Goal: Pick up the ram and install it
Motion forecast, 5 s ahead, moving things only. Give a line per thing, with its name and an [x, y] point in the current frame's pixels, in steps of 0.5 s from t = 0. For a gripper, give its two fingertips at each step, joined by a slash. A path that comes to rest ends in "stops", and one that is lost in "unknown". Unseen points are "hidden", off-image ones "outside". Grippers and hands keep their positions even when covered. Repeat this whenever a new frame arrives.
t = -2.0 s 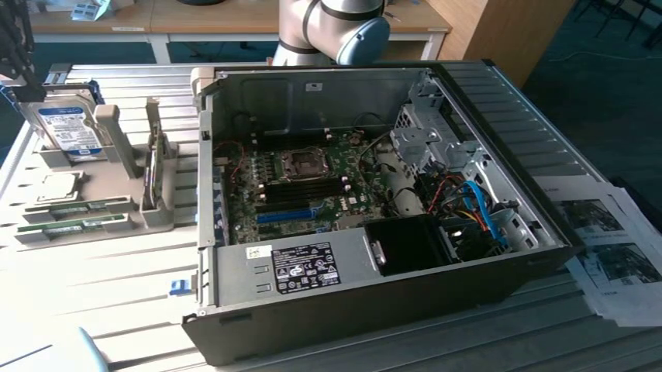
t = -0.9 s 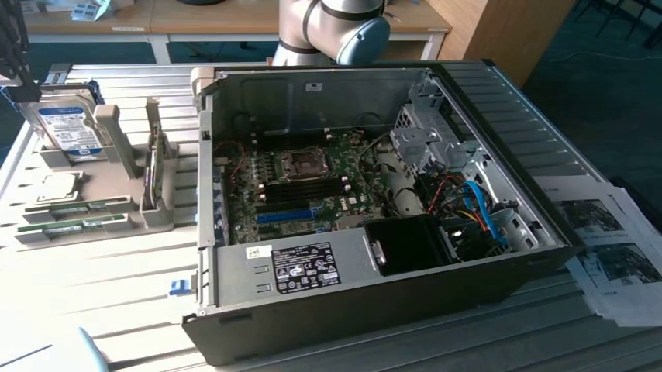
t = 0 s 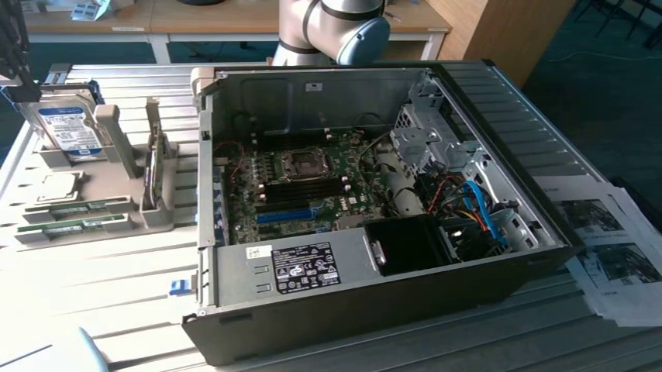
gripper: [67, 100]/[67, 100] [67, 101]/[67, 101] [69, 105]/[69, 105] [72, 109]/[72, 109] [73, 113]/[73, 113] [75, 116]/[75, 116] [77, 120]/[77, 120] [79, 123]/[79, 123] [81, 128]/[81, 128] stops

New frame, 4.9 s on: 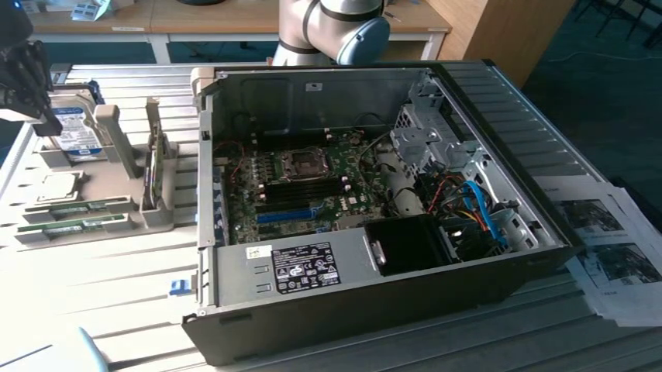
gripper: [83, 131]/[83, 131] [84, 132]/[84, 132] [84, 134]/[84, 134] [85, 136]/[85, 136] [87, 138]/[87, 138] [88, 141]/[88, 141] [89, 143]/[89, 144] [91, 146]/[91, 146] [92, 149]/[92, 149] [93, 152]/[93, 152] [95, 154]/[95, 154]

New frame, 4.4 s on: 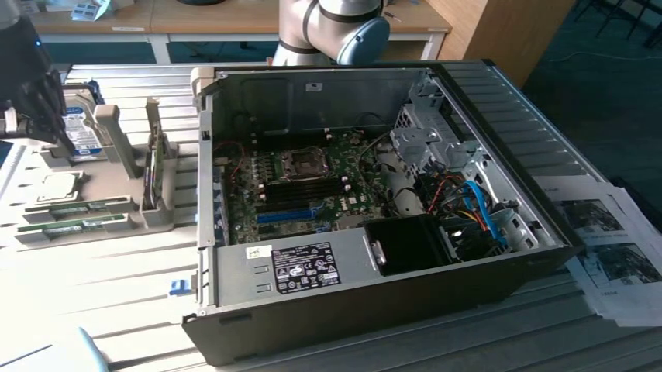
gripper: [93, 151]/[93, 151] [94, 154]/[94, 154] [96, 156]/[96, 157] [97, 159]/[97, 159] [98, 162]/[98, 162] [99, 164]/[99, 164] [100, 166]/[100, 166] [101, 168]/[101, 168] [101, 168]/[101, 168] [100, 170]/[100, 170] [99, 174]/[99, 174]

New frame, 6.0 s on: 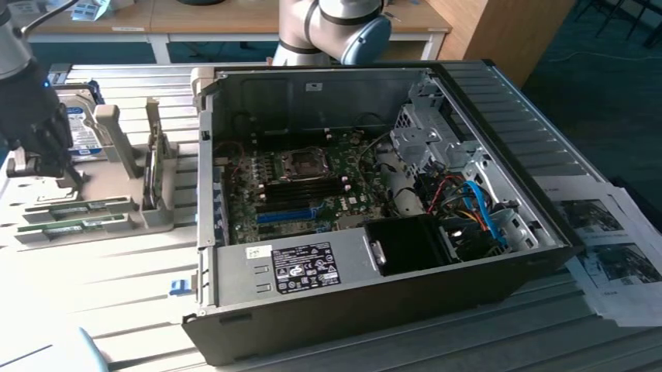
gripper: [97, 181]/[97, 181] [97, 183]/[97, 183] [97, 184]/[97, 184] [98, 188]/[98, 188] [99, 190]/[99, 190] [99, 190]/[99, 190] [101, 193]/[101, 193] [102, 195]/[102, 195] stops

